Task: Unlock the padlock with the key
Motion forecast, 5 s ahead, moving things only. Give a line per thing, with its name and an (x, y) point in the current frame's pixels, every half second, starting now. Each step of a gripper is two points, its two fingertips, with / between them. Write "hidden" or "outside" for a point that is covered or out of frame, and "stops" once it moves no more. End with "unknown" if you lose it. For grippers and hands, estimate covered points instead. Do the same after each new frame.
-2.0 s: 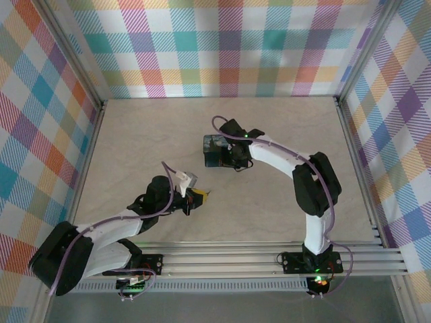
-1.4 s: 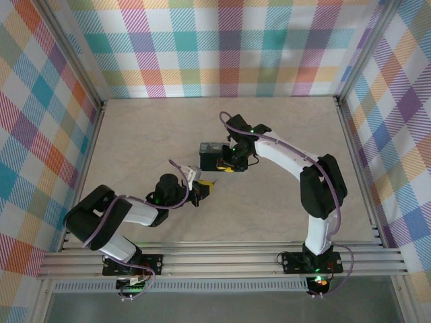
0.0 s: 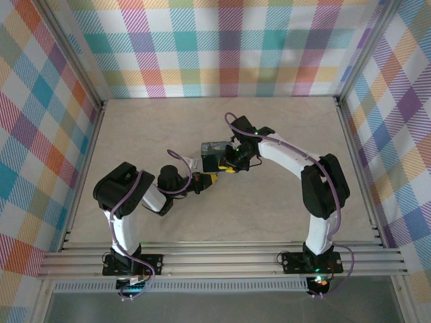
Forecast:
blue Starry Night tin box: (222, 156) (222, 156) (222, 156) (222, 156) (223, 156) (224, 156) (224, 156) (220, 156) (214, 159) stops
small metal key: (217, 174) (217, 173) (218, 172) (219, 172) (219, 172) (221, 172) (222, 173) (220, 179) (218, 186) stops
small padlock: (221, 168) (221, 168) (221, 167) (221, 167) (223, 166) (223, 167) (223, 169) (221, 174) (218, 180) stops
robot's left gripper: (215, 176)/(215, 176) (216, 175)/(216, 175) (216, 173)/(216, 173) (217, 175)/(217, 175) (218, 174)/(218, 174) (220, 173)/(220, 173) (221, 172)/(221, 172) (217, 182)/(217, 182) (215, 186)/(215, 186) stops
robot's right gripper: (222, 167)/(225, 169) (221, 167)/(224, 169) (220, 167)/(224, 168) (221, 167)/(224, 169) (222, 167)/(225, 169) (222, 167)/(226, 169) (222, 168)/(226, 170) (218, 176)/(221, 178) (216, 178)/(224, 183) stops

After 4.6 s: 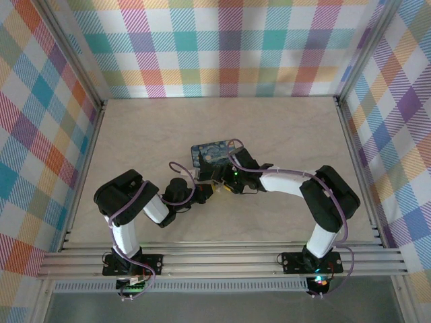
robot's right gripper: (214, 179)/(224, 185) (213, 177)/(222, 183) (213, 178)/(218, 181) (215, 181)/(216, 181) (213, 179)/(222, 185) (212, 178)/(221, 185) (211, 180)/(219, 186) (214, 180)/(218, 183) (213, 181)/(217, 183) (212, 183)/(221, 189) (215, 180)/(223, 186)

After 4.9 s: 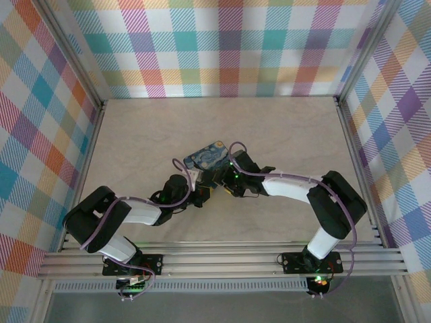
blue Starry Night tin box: (209, 163) (209, 162) (209, 162) (210, 162) (210, 162) (210, 161) (211, 161) (211, 161) (213, 161) (217, 162) (220, 162)
robot's left gripper: (210, 189)/(210, 189) (209, 188)/(209, 188) (212, 188)/(212, 188) (212, 187)/(212, 187) (213, 187)/(213, 187) (213, 186)/(213, 186) (214, 185)/(214, 185) (215, 186)/(215, 186) (209, 184)/(213, 184) (199, 188)/(204, 188) (191, 185)/(197, 186)
robot's right gripper: (216, 181)/(225, 188) (213, 178)/(221, 185) (214, 179)/(219, 184) (217, 181)/(217, 181) (220, 173)/(223, 176) (219, 180)/(226, 187) (215, 181)/(220, 187) (214, 180)/(215, 181) (215, 180)/(216, 181) (226, 185)/(227, 185) (236, 176)/(237, 176)

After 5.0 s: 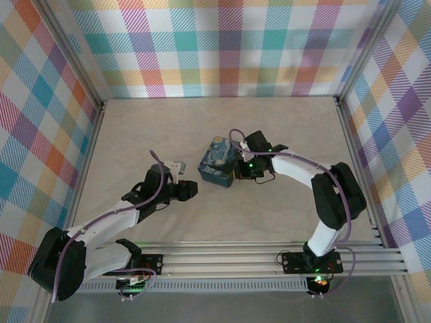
blue Starry Night tin box: (220, 162) (226, 165) (228, 164) (229, 160) (230, 159) (230, 159) (231, 160) (232, 158) (234, 157) (237, 157) (239, 157)
small metal key: hidden (242, 184) (244, 179) (244, 178) (245, 179) (244, 180) (244, 179) (244, 177) (246, 176) (250, 175) (253, 174)
small padlock: hidden (240, 177) (242, 174) (242, 172) (243, 172) (244, 173) (244, 173) (244, 172) (247, 171) (250, 170) (253, 169)
robot's left gripper: (191, 185)/(197, 186) (189, 188)/(195, 189) (188, 191)/(195, 191) (188, 191)/(194, 192) (188, 192)/(194, 192) (187, 192)/(194, 193) (187, 194)/(194, 194) stops
robot's right gripper: (236, 176)/(237, 176) (241, 180)/(242, 180) (242, 174)/(242, 175) (241, 171)/(242, 172) (243, 172)/(246, 175) (244, 172)/(246, 173) (246, 172)/(247, 173) (247, 171)/(248, 172) (244, 167)/(245, 168) (251, 168)/(251, 169) (256, 164)/(257, 165)

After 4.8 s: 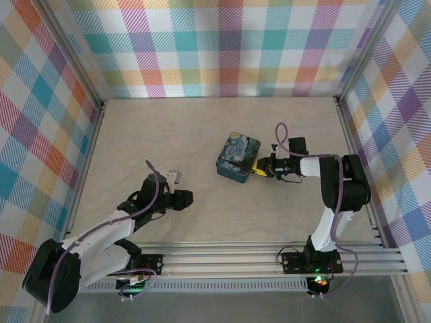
blue Starry Night tin box: (238, 157) (240, 156) (241, 154) (243, 153) (237, 157) (227, 165) (216, 174) stops
small metal key: (252, 175) (254, 172) (254, 172) (254, 173) (249, 177) (241, 183) (234, 189) stops
small padlock: (253, 170) (255, 167) (255, 167) (255, 168) (250, 172) (241, 178) (233, 184) stops
robot's left gripper: (186, 195)/(193, 195) (186, 196)/(193, 196) (187, 196)/(193, 196) (187, 195)/(193, 195) (187, 183)/(194, 184) (186, 181)/(193, 181) (189, 182)/(196, 183) stops
robot's right gripper: (254, 167)/(254, 168) (257, 164)/(257, 165) (258, 157)/(258, 158) (258, 159)/(259, 160) (234, 183)/(235, 184) (233, 186)/(233, 186) (234, 182)/(234, 183) stops

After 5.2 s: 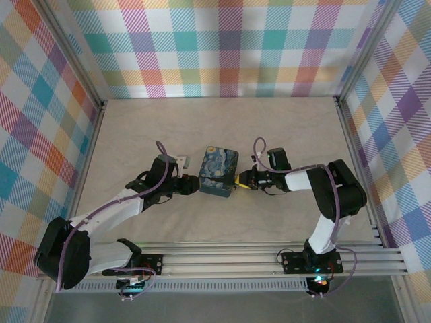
blue Starry Night tin box: (218, 172) (219, 172) (219, 172) (219, 172) (221, 173) (226, 175) (230, 177) (230, 176) (228, 174) (221, 174) (215, 174)
small metal key: (234, 189) (234, 191) (235, 191) (235, 190) (237, 191) (240, 193) (244, 195) (245, 198) (244, 201) (242, 203) hidden
small padlock: (236, 184) (236, 185) (236, 186) (236, 186) (238, 187) (242, 188) (246, 190) (245, 190) (242, 190) (235, 190) hidden
robot's left gripper: (192, 182)/(199, 183) (193, 183)/(200, 183) (193, 183)/(199, 184) (193, 184)/(200, 185) (194, 185)/(200, 185) (193, 185)/(200, 185) (193, 185)/(200, 185) (193, 186)/(200, 186) (195, 185)/(201, 185) (195, 178)/(201, 177) (181, 174)/(187, 172)
robot's right gripper: (236, 181)/(237, 182) (237, 182)/(241, 185) (238, 182)/(241, 184) (237, 183)/(241, 184) (232, 183)/(235, 183) (235, 185)/(236, 185) (243, 186)/(244, 186) (249, 187)/(249, 187) (245, 190)/(245, 189) (233, 196)/(234, 195) (221, 196)/(222, 194)

